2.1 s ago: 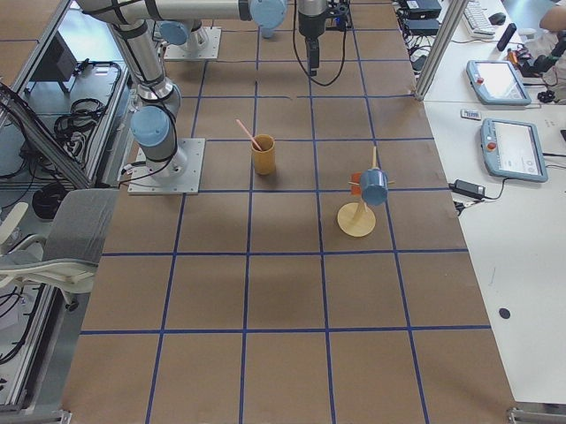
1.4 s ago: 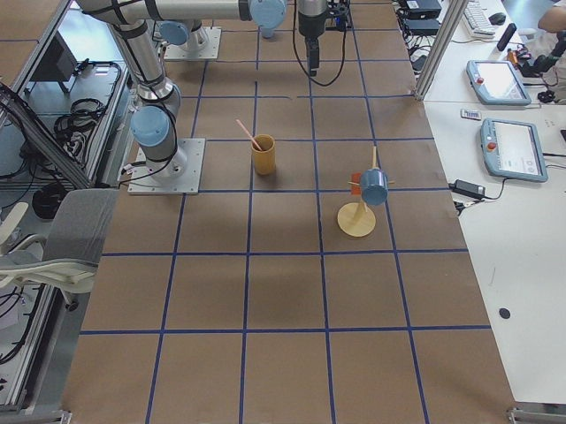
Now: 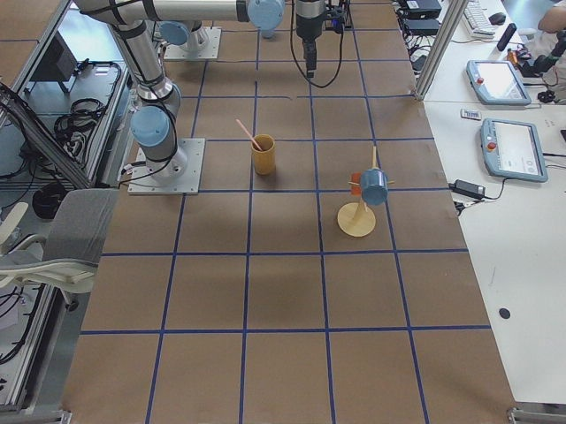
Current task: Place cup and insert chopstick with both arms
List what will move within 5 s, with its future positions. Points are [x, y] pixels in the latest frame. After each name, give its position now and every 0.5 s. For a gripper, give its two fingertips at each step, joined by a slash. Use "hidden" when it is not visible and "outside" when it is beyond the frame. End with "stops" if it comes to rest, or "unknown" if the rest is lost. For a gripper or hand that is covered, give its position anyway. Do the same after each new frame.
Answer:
pink chopstick: [254, 140] [254, 140] [254, 140] [254, 140] [254, 141] [255, 142] [256, 144] [257, 144] [258, 144] [260, 143] [269, 134]
robot's left gripper: outside outside outside outside outside [286, 0]/[283, 13] [273, 6]/[270, 20] [262, 13]/[260, 24] [262, 20]/[261, 25] [268, 19]/[268, 20] [279, 17]/[279, 17]
robot's right gripper: [308, 60]/[310, 77] [302, 63]/[304, 80] [273, 85]/[272, 103] [258, 104]/[254, 120] [249, 114]/[244, 128] [246, 120]/[241, 132] [243, 124]/[239, 134] [238, 129]/[236, 133] [240, 128]/[239, 130] [245, 123]/[244, 125] [250, 111]/[250, 112]

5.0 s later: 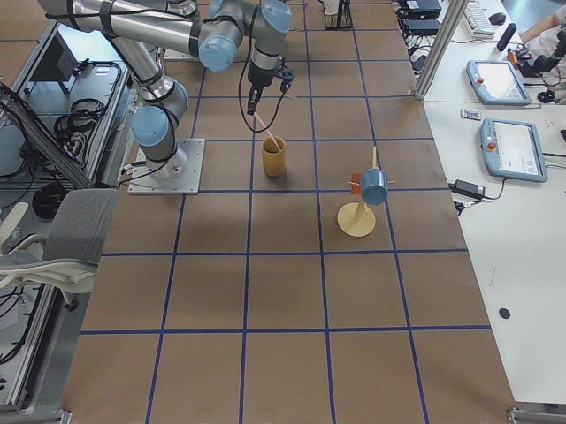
pink chopstick: [269, 133] [262, 118] [265, 110] [270, 102] [275, 94] [279, 89] [284, 84] [289, 79] [296, 62] [300, 58] [304, 60]
light blue cup: hidden [285, 48] [292, 58] [301, 70] [309, 81] [311, 84] [312, 86] stops
robot's left gripper: [279, 17]/[279, 18] [286, 35]/[286, 36] [297, 60]/[298, 60] [313, 71]/[314, 71] [314, 76]/[315, 77] [312, 68]/[321, 76] [309, 35]/[321, 45] outside/[295, 4] outside outside outside
robot's right gripper: [250, 111]/[250, 112] [243, 97]/[243, 99] [247, 82]/[247, 84] [251, 72]/[251, 74] [255, 72]/[254, 74] [258, 72]/[257, 74] [259, 72]/[259, 73] [269, 57]/[269, 59] [281, 37]/[280, 38] [282, 31]/[281, 32] [286, 32]/[285, 34]

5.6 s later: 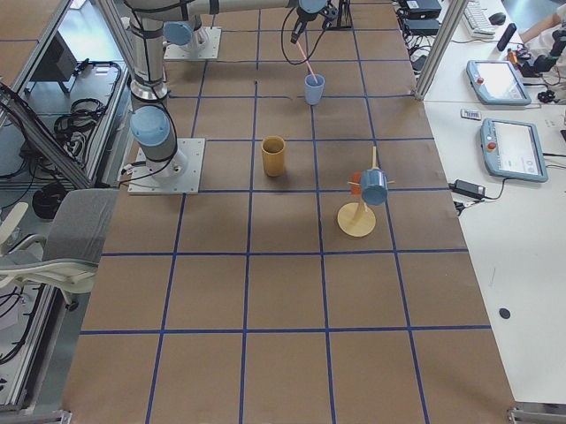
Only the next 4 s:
pink chopstick: [308, 64] [306, 71] [306, 75] stops
robot's right gripper: [294, 41]/[293, 43] [292, 49]/[292, 51] [295, 51]/[293, 53] [303, 42]/[298, 56] [317, 42]/[319, 57] [306, 49]/[309, 65] [311, 45]/[316, 61] stops

